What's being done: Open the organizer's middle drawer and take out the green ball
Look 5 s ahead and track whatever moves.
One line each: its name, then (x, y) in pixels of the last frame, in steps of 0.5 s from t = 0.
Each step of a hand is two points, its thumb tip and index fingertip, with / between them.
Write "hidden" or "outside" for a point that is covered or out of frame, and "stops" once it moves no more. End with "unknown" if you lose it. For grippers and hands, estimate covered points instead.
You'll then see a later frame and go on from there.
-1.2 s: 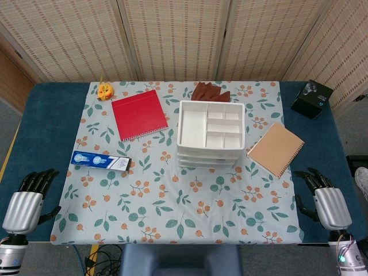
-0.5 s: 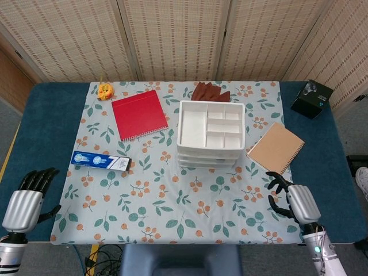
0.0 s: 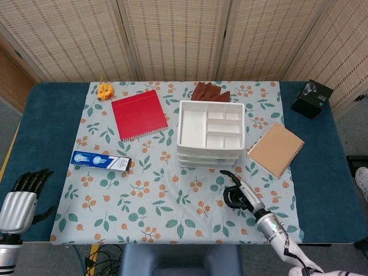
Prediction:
clear plastic drawer: (207, 150) (207, 150) (207, 149) (206, 149) (205, 149) (203, 153) (201, 159) (201, 163) (201, 164) (200, 168) (199, 175)
green ball: hidden hidden hidden hidden hidden hidden (200, 163) (200, 167) (199, 168) (197, 173) (195, 181)
small black cylinder: hidden hidden hidden hidden hidden hidden (214, 169) (214, 173) (214, 174) (213, 179) (212, 188)
small white ring: hidden hidden hidden hidden hidden hidden (186, 160) (185, 164) (185, 164) (184, 170) (183, 178)
right robot hand: (225, 191)/(220, 171) (209, 184)/(203, 164) (203, 180)/(198, 162) (201, 178)/(196, 160) (200, 177)/(194, 161) (199, 181)/(192, 166) (199, 190)/(191, 174) (200, 198)/(191, 179) (208, 194)/(199, 174) (214, 194)/(204, 178) (215, 198)/(203, 189)

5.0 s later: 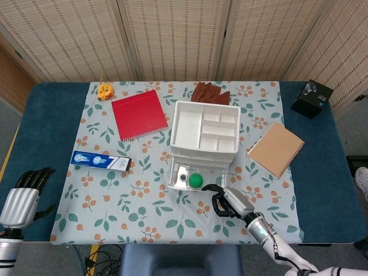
green ball: (195, 181) (195, 183) (197, 183) (195, 183) (196, 183) (195, 183) (197, 183) (199, 180) (236, 175) (246, 186) (236, 187)
left robot hand: (55, 205)/(55, 170) (57, 205)/(56, 170) (56, 206)/(54, 170) (54, 206)/(52, 171) (52, 207)/(51, 171) (51, 208)/(50, 172) (49, 208)/(47, 172) (50, 207)/(48, 171) (53, 206)/(52, 171) stops
right robot hand: (214, 198)/(202, 189) (216, 202)/(205, 184) (211, 197)/(199, 176) (208, 189)/(201, 176) (205, 185)/(194, 174) (205, 190)/(189, 174) (204, 189)/(189, 175) (206, 185)/(193, 171) (240, 183)/(233, 166) (249, 194)/(244, 177) (242, 196)/(233, 174)

